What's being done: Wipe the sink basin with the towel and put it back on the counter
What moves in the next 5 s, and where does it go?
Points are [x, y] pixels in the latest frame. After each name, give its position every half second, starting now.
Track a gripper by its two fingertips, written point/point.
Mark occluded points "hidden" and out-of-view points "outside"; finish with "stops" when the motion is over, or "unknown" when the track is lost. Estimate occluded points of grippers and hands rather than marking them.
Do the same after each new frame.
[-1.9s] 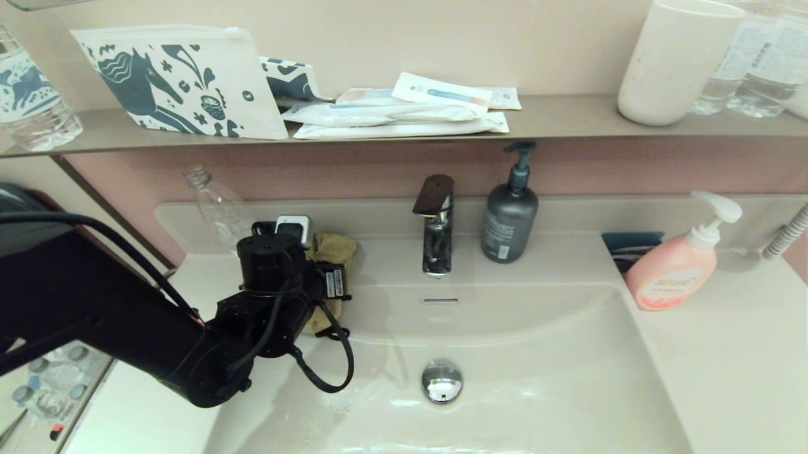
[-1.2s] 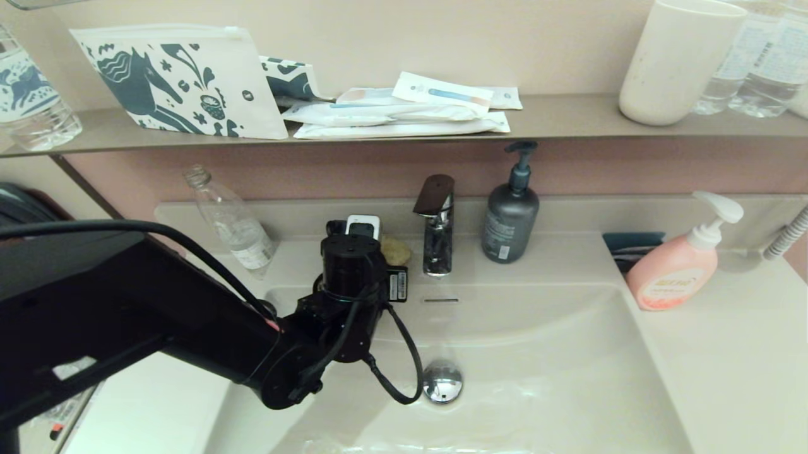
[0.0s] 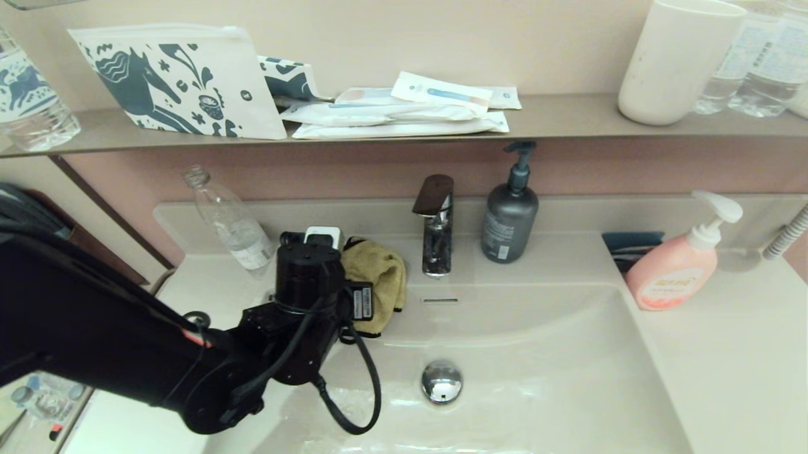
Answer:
yellow towel: [365, 285] [315, 322] [247, 365] [185, 388] [187, 367] [169, 335] [135, 324] [143, 332] [169, 337] [185, 338] [199, 338]
robot's left gripper: [347, 280]/[349, 280] [274, 322]/[276, 322] [174, 345]/[177, 345] [86, 379]/[89, 379] [100, 341]/[104, 341] [86, 294]/[89, 295] [31, 283]/[34, 284] [63, 302]/[67, 303] [102, 305]/[105, 306] [126, 309]/[128, 309] [168, 309]/[171, 309]

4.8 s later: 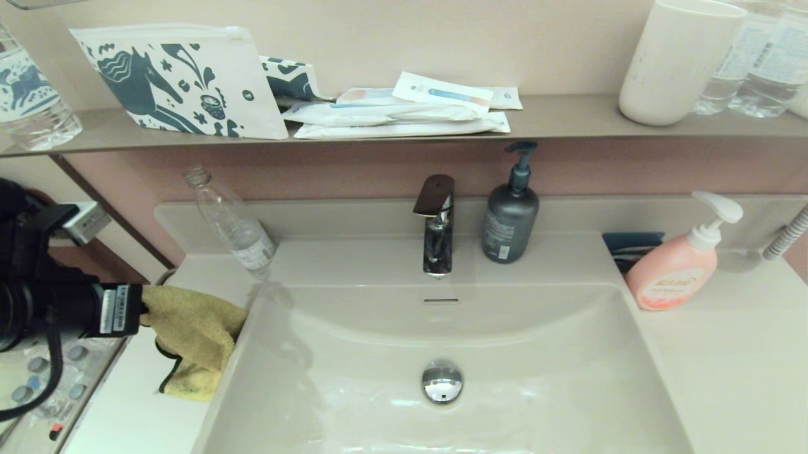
yellow towel: [194, 338] [205, 339] [211, 339] [211, 341] [206, 347] stops
robot's left gripper: [151, 309]/[153, 309] [186, 314]/[188, 314] [164, 312]/[192, 312] [120, 310]/[179, 313] [60, 326]/[139, 334] [50, 344]/[116, 348] [117, 342]/[118, 342] [142, 336]/[143, 335] outside outside outside

